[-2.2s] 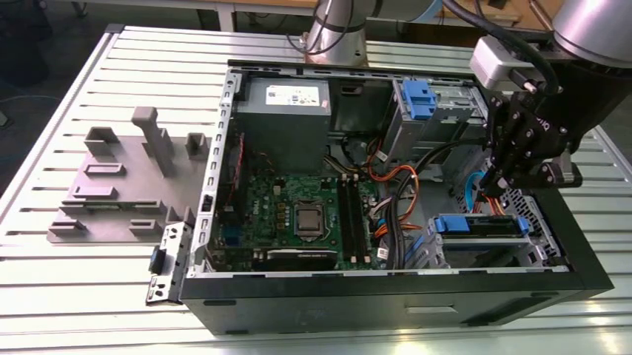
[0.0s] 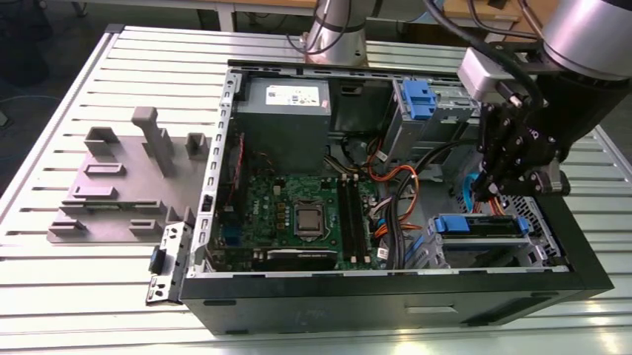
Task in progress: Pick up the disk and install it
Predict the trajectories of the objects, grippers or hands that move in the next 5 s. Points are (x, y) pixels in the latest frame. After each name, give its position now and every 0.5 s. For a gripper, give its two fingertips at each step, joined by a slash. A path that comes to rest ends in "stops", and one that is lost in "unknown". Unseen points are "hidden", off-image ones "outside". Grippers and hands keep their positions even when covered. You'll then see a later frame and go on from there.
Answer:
gripper: (481, 192)/(483, 196) (481, 197)/(483, 201) (481, 199)/(483, 204) (482, 200)/(484, 204) (483, 202)/(485, 206) (483, 205)/(486, 210) (484, 207)/(486, 211) stops

